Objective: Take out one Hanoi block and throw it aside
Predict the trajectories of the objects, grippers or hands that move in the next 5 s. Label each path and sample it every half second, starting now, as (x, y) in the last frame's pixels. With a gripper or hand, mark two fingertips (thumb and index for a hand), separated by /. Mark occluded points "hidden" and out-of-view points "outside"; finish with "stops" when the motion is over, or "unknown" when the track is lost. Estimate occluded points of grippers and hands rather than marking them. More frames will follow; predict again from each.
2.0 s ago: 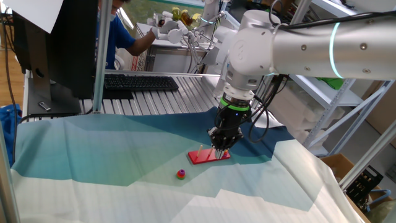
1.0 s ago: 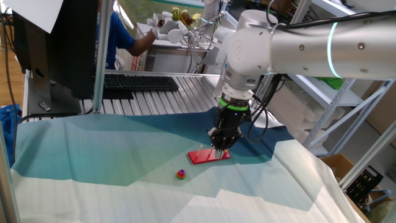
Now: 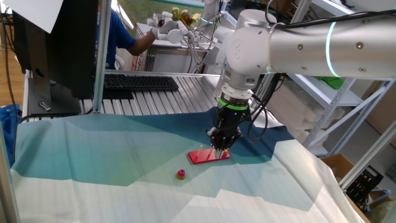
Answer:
robot gripper: (217, 157)/(220, 158) (217, 156)/(220, 156) (217, 154)/(220, 154) (216, 150)/(219, 150) (214, 143)/(217, 143) (215, 140)/(218, 140) stops
operator's gloved hand: (158, 32)/(155, 23) (158, 31)/(155, 22) (158, 30)/(155, 21) (159, 29)/(156, 19) (160, 27)/(157, 18) (161, 27)/(158, 18) (162, 27)/(159, 17) (161, 29)/(158, 20) (159, 34)/(157, 25) (157, 40)/(155, 31) (155, 45)/(153, 35)

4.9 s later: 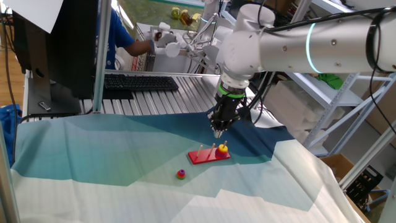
robot gripper: (215, 137)/(218, 138) (215, 137)/(218, 138) (217, 134)/(219, 135) (219, 126)/(222, 126) (221, 125)/(223, 126) (220, 128)/(223, 128) stops
operator's gloved hand: (155, 45)/(153, 35) (155, 45)/(153, 35) (157, 43)/(154, 33) (160, 41)/(157, 31) (161, 42)/(159, 32) (162, 44)/(160, 34) (162, 44)/(160, 35) (162, 44)/(160, 35) (162, 44)/(160, 35) (158, 41)/(155, 31) (145, 36)/(142, 26)

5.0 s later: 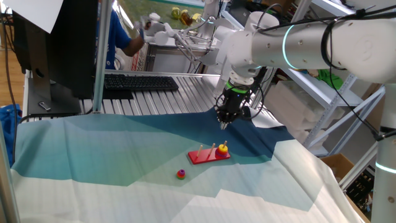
robot gripper: (222, 129)/(224, 129) (222, 128)/(224, 129) (223, 128)/(225, 128) (229, 130)/(232, 131) (230, 133)/(232, 133) (228, 135)/(231, 135) (226, 136)/(230, 136) (224, 137)/(230, 137) (223, 140)/(230, 141) (222, 142)/(232, 143) (221, 143)/(232, 144)
operator's gloved hand: (145, 36)/(142, 26) (142, 35)/(139, 25) (144, 35)/(141, 25) (148, 37)/(146, 27) (148, 39)/(146, 29) (147, 40)/(144, 30) (146, 40)/(144, 30) (146, 41)/(143, 31) (145, 44)/(143, 34) stops

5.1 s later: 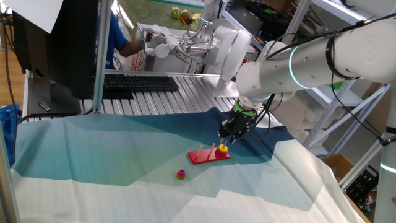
operator's gloved hand: (145, 46)/(143, 37) (145, 46)/(143, 37) (145, 43)/(142, 33) (146, 39)/(143, 29) (147, 33)/(144, 24) (148, 29)/(145, 19) (147, 30)/(144, 20) stops

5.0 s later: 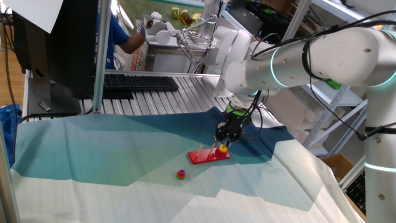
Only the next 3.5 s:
yellow Hanoi ring: (223, 149) (223, 149) (225, 147) (229, 145) (233, 149) (238, 158) (228, 175) (225, 179)
robot gripper: (218, 147)/(228, 147) (218, 147)/(228, 147) (220, 146)/(230, 146) (224, 144)/(234, 144) (227, 147)/(237, 148) (233, 157)/(243, 157) (232, 157)/(247, 159) (226, 149)/(243, 151)

